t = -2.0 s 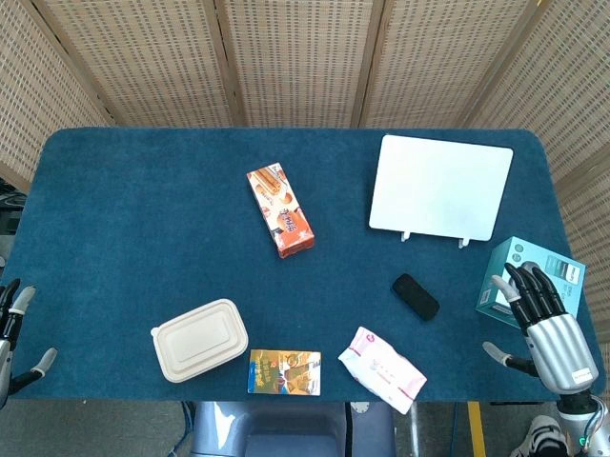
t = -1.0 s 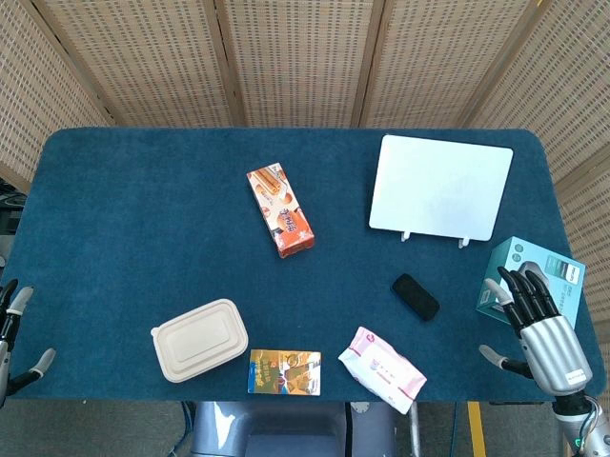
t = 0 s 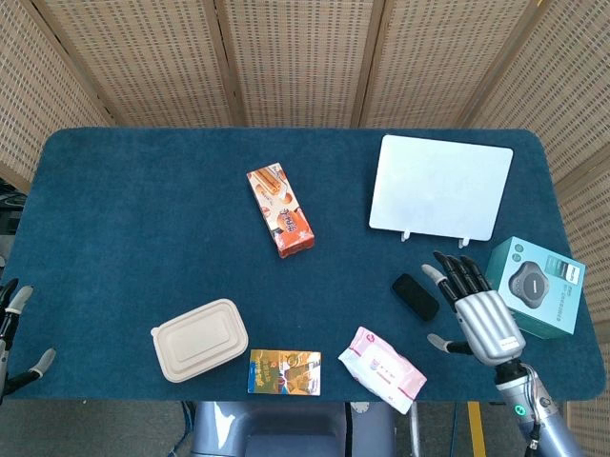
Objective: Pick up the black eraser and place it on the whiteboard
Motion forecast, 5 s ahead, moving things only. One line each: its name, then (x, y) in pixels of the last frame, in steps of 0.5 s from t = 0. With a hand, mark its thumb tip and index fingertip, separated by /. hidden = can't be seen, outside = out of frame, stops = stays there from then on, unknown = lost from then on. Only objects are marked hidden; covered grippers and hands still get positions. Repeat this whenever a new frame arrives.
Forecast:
left robot hand: (52, 350)/(30, 288) (53, 350)/(30, 288) (55, 351)/(32, 288) (56, 351)/(35, 288) (58, 351)/(38, 288) (60, 351)/(41, 288) (62, 350)/(43, 288) (63, 351)/(44, 288) stops
right robot hand: (429, 337)/(424, 267) (397, 333)/(391, 266) (384, 332)/(379, 268) (385, 328)/(382, 266) (390, 323)/(391, 265) (394, 320)/(400, 265) (399, 317)/(409, 265) (402, 318)/(412, 266) (402, 318)/(413, 268) stops

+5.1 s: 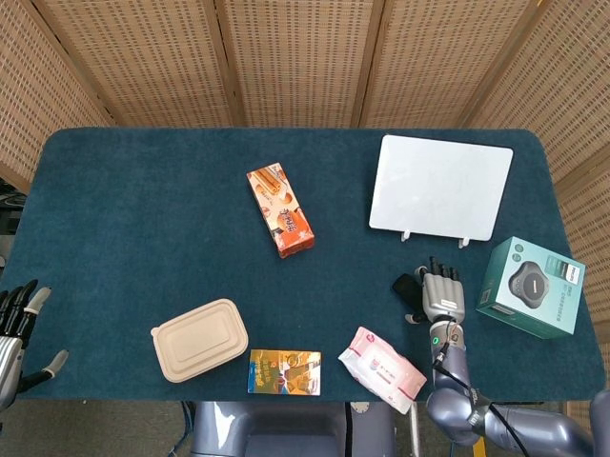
black eraser: (416, 296) (416, 296) (416, 296) (415, 298) (414, 298) (412, 294) (408, 280) (403, 258) (395, 228) (401, 195) (418, 178)
left robot hand: (66, 351)/(49, 288) (66, 351)/(49, 288) (64, 351)/(46, 288) (61, 350)/(42, 287) (61, 349)/(42, 287) (62, 350)/(42, 288) (62, 350)/(43, 287) (61, 349)/(41, 286) (60, 345)/(40, 282) (61, 340)/(40, 277) (64, 336)/(44, 274)
right robot hand: (406, 317)/(416, 271) (410, 318)/(419, 275) (410, 318)/(419, 278) (409, 317)/(417, 282) (408, 315)/(417, 283) (405, 310)/(415, 278) (401, 297)/(411, 265) (396, 275)/(407, 242) (386, 245)/(399, 212) (390, 212)/(407, 181) (406, 193)/(429, 166)

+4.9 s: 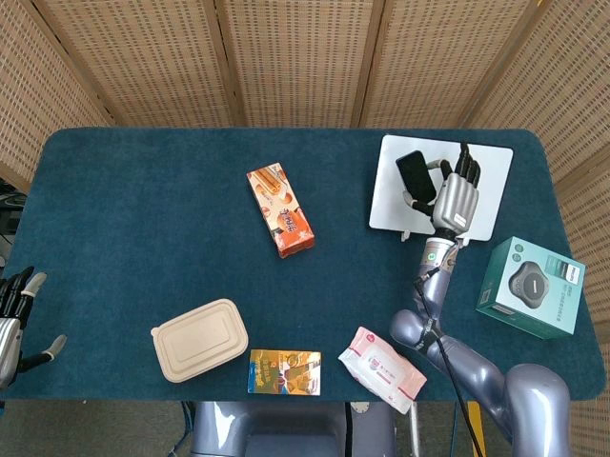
black eraser: (417, 178) (428, 175) (430, 178) (435, 180) (436, 184) (436, 187) (437, 189) (436, 192) stops
right robot hand: (404, 193)/(427, 167) (417, 190)/(438, 165) (417, 190)/(441, 169) (421, 192)/(446, 172) (423, 195)/(447, 175) (423, 198)/(447, 178) (423, 200)/(448, 180) stops

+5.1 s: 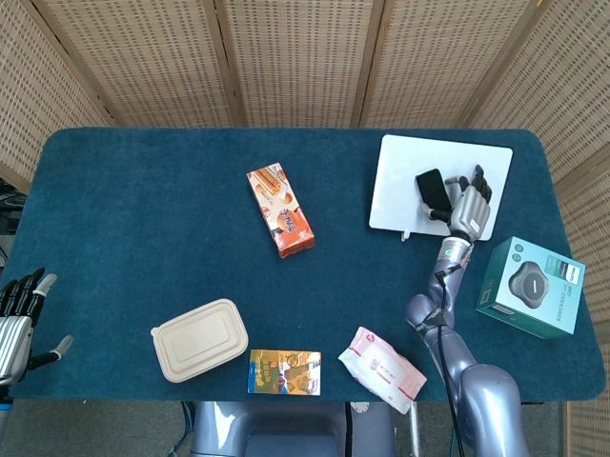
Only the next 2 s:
left robot hand: (71, 337)/(54, 275) (71, 340)/(54, 278) (70, 345)/(51, 282) (68, 350)/(51, 287) (58, 348)/(38, 285)
right robot hand: (422, 205)/(445, 182) (425, 207)/(473, 161) (426, 213)/(475, 160) (450, 290)/(479, 222) (469, 326)/(483, 258)

